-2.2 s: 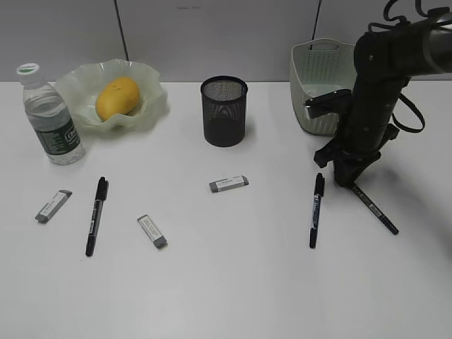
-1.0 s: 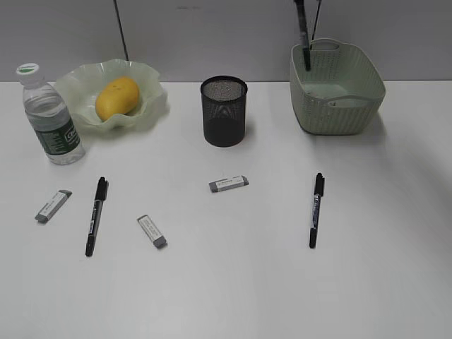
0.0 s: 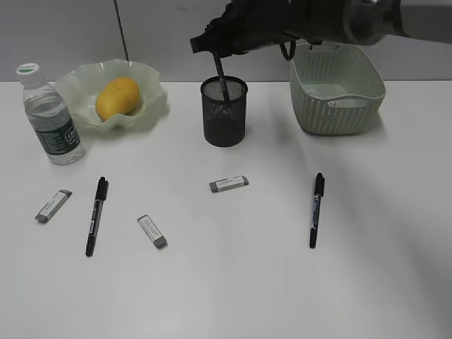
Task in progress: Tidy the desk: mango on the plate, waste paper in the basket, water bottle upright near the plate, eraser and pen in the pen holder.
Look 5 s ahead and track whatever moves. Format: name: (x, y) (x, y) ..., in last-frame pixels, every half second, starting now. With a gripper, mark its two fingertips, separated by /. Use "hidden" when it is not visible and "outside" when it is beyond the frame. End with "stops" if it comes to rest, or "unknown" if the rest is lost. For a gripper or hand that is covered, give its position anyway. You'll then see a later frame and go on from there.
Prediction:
black marker pen: (220, 71) (218, 101) stops
robot's left gripper: outside outside outside outside outside outside outside outside outside (45, 170)/(78, 168) (76, 176)/(107, 173)
robot's right gripper: (208, 44)/(216, 42) (198, 70)/(221, 63) (241, 83)/(268, 72) (328, 51)/(363, 45) outside outside outside stops

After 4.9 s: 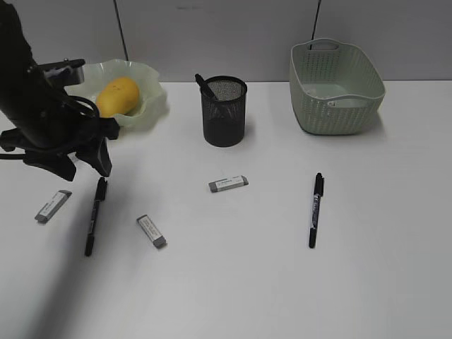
black marker pen: (96, 216) (96, 216) (96, 216) (107, 191) (119, 167) (130, 142) (193, 47) (226, 56) (225, 94) (225, 98) (226, 100)
robot's left gripper: (74, 174)/(106, 171) (82, 185)/(110, 184) (89, 190)/(112, 189) (90, 193)/(109, 192) (92, 192)/(101, 192) (134, 123)/(142, 123) (197, 4)/(205, 3) (227, 27)/(234, 26) (221, 48)/(241, 47) (194, 48)/(218, 49) (139, 77)/(164, 83)

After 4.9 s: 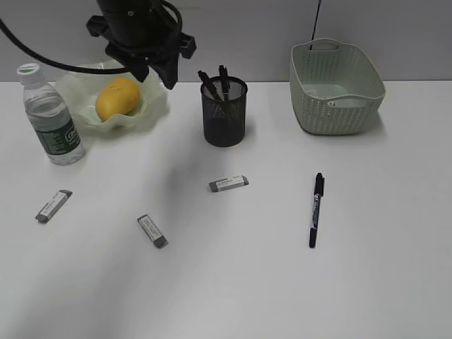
robot's left gripper: (146, 77)/(170, 83) (101, 86)/(128, 92) outside/(7, 129) outside outside stops
robot's right gripper: outside outside outside outside outside outside outside outside (390, 165)/(430, 166) (325, 168)/(360, 171) (305, 177)/(337, 181)

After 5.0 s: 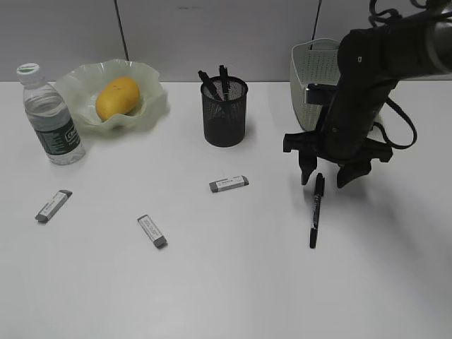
black marker pen: (316, 210) (316, 210) (320, 211) (278, 120) (244, 33) (234, 61) (224, 88) (220, 100) stops
robot's right gripper: (305, 177)/(337, 181) (306, 191)/(331, 194) (311, 189)/(320, 189) (269, 101)/(278, 101) (240, 1)/(249, 2) (228, 31)/(236, 31) (222, 50)/(243, 51) (236, 59)/(261, 56) (290, 76)/(319, 70) (380, 86)/(417, 78) outside

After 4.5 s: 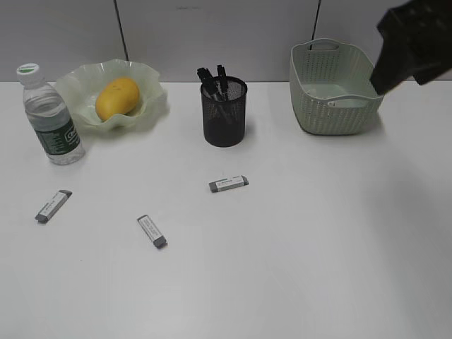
grey and white eraser: (54, 206) (54, 206) (54, 206) (54, 206) (54, 206) (54, 206) (54, 206) (54, 206) (54, 206) (53, 206) (61, 194)
robot's left gripper: outside outside outside outside outside outside outside/(21, 187) (25, 183)/(53, 192) (42, 195)/(65, 203) (52, 200)/(68, 207) (55, 202)/(63, 205)
robot's right gripper: (377, 81)/(414, 73) outside outside outside stops

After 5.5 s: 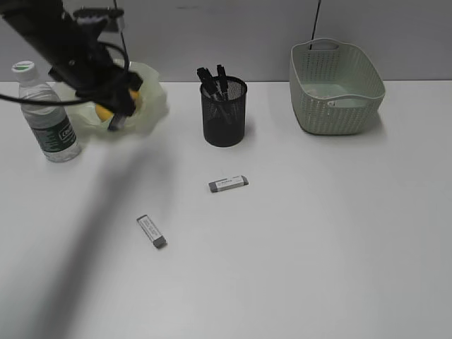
grey and white eraser: (121, 116) (193, 32) (225, 72) (230, 104) (232, 119) stops
robot's left gripper: (120, 115)/(128, 116) (195, 19)/(204, 18) (226, 60)/(234, 60) (219, 65)/(243, 65) (204, 47)/(230, 52) (128, 102)/(154, 107) (37, 86)/(68, 92) outside outside stops

